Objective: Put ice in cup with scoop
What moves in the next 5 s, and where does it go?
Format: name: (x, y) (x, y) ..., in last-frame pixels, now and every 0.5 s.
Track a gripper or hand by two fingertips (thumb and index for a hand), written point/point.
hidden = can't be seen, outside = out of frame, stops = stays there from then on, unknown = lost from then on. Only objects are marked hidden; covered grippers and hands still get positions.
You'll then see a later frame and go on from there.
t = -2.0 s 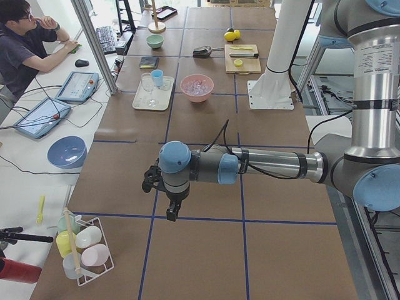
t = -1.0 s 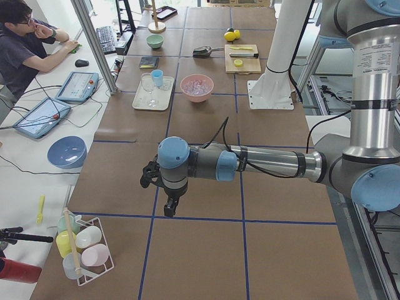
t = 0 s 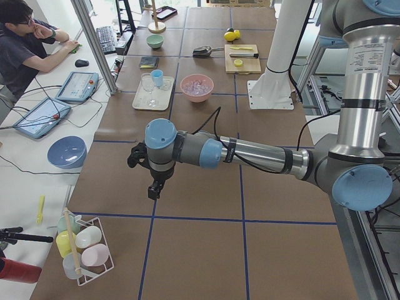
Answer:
robot's left gripper: (157, 196)/(168, 176) (146, 168)/(160, 153) (140, 143)/(159, 134) (147, 134)/(165, 128) (167, 118)/(184, 116) (183, 110)/(199, 109) (189, 106)/(204, 106) (191, 106)/(205, 106) stops
robot's right gripper: (209, 3)/outside (209, 3)/outside (209, 3)/outside (209, 4)/outside (208, 4)/outside (207, 5)/(206, 0) (203, 4)/outside (197, 3)/outside (197, 3)/outside (197, 3)/outside (199, 11)/(198, 6)

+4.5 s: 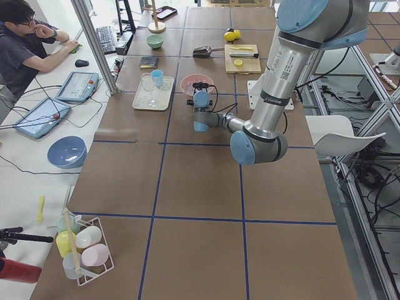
hand on the left: (34, 28)/(32, 24) (34, 28)/(32, 24) (34, 28)/(32, 24) (38, 28)/(37, 25) (41, 29)/(41, 26) (40, 28)/(39, 25) (40, 26)/(36, 24) stops
robot's right gripper: (197, 3)/outside (199, 11)/(198, 6) (205, 23)/(206, 19) (213, 36)/(214, 30) (219, 45)/(219, 39) (220, 52)/(220, 45) (221, 53)/(221, 48) (221, 51)/(221, 50) (219, 49)/(219, 48) (216, 48)/(215, 47) (217, 47)/(216, 46)

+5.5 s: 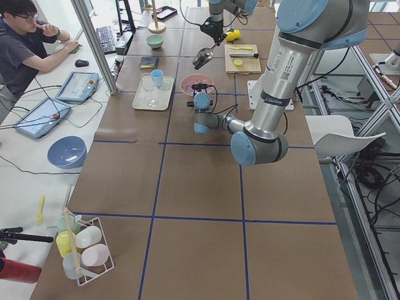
metal scoop: (204, 57) (203, 62) (201, 67) (204, 67) (205, 70) (204, 73) (203, 77) (202, 79) stops
hand on the left: (40, 28)/(34, 24) (40, 28)/(34, 24) (40, 28)/(34, 24) (40, 28)/(34, 24) (40, 28)/(34, 25) (40, 29)/(34, 25) (40, 29)/(34, 26) (49, 33)/(47, 31) (62, 37)/(65, 39) (69, 40)/(74, 44) (72, 42)/(77, 46)
hand on the right: (74, 42)/(79, 44) (74, 42)/(79, 44) (74, 42)/(79, 44) (74, 42)/(79, 44) (74, 42)/(79, 44) (74, 42)/(79, 44) (74, 42)/(79, 44) (74, 42)/(80, 44) (74, 42)/(80, 44) (82, 50)/(87, 51) (97, 64)/(101, 65)
robot's right gripper: (219, 45)/(217, 44) (218, 46)/(216, 45) (215, 50)/(213, 49) (218, 49)/(215, 47) (221, 51)/(219, 50) (220, 56)/(217, 55) (216, 60)/(213, 58) (214, 63)/(211, 62) (212, 66)/(210, 65) (211, 71)/(208, 69) (211, 70)/(208, 69)

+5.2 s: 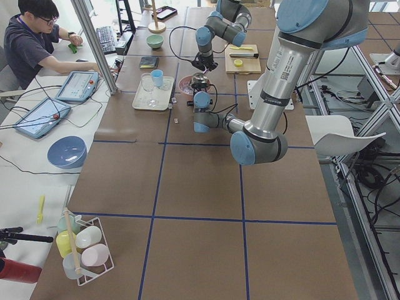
metal scoop: (200, 80) (196, 73) (187, 65) (178, 58) (170, 52) (168, 53) (167, 54) (167, 53) (167, 50) stops
hand on the right: (102, 69)/(106, 71) (107, 67)/(113, 69) (108, 66)/(114, 68) (108, 66)/(114, 66) (109, 65)/(114, 65) (110, 65)/(115, 66) stops
robot's right gripper: (211, 70)/(209, 69) (210, 64)/(208, 63) (207, 56)/(205, 55) (200, 49)/(199, 48) (189, 51)/(188, 49) (183, 51)/(182, 49) (183, 46)/(181, 44) (184, 39)/(182, 37) (183, 34)/(181, 32) stops

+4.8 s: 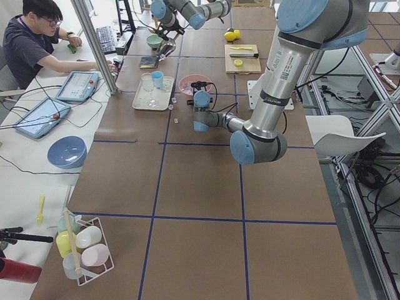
metal scoop: (167, 48) (166, 47) (166, 45) (173, 40) (180, 34) (187, 35) (193, 39) (199, 43) (202, 47) (203, 49) (205, 52)
hand on the right: (112, 65)/(118, 69) (112, 64)/(117, 67) (111, 63)/(116, 65) (111, 64)/(116, 66) (111, 65)/(116, 67) (111, 66)/(116, 68) (112, 65)/(117, 68) (112, 65)/(117, 69) (103, 61)/(108, 65) (89, 56)/(93, 59) (74, 50)/(78, 53)
robot's right gripper: (183, 33)/(181, 31) (183, 33)/(181, 31) (183, 32)/(181, 30) (188, 31)/(187, 29) (199, 32)/(198, 30) (209, 31)/(208, 29) (214, 38)/(214, 37) (218, 43)/(219, 42) (221, 49)/(221, 47) (222, 53)/(222, 51) (222, 53)/(222, 51)

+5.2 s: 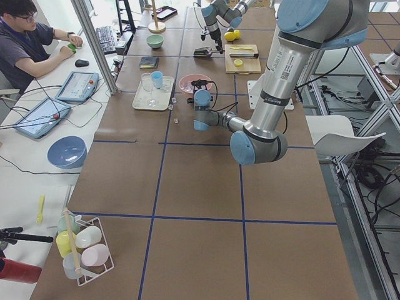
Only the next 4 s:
hand on the right: (69, 48)/(73, 51) (67, 45)/(71, 48) (66, 41)/(69, 44) (55, 36)/(56, 38) (22, 27)/(18, 25) (17, 26)/(12, 23) (15, 26)/(10, 22) (25, 25)/(23, 20) (35, 24)/(36, 18)
robot's left gripper: (192, 101)/(206, 100) (192, 101)/(206, 100) (191, 101)/(205, 100) (190, 101)/(204, 100) (185, 105)/(199, 104) (165, 116)/(180, 113) (138, 130)/(155, 127) (121, 155)/(139, 144) (128, 188)/(141, 170)
robot's right gripper: (222, 53)/(223, 52) (220, 53)/(221, 48) (207, 41)/(207, 35) (198, 22)/(196, 16) (199, 3)/outside outside (203, 5)/outside stops

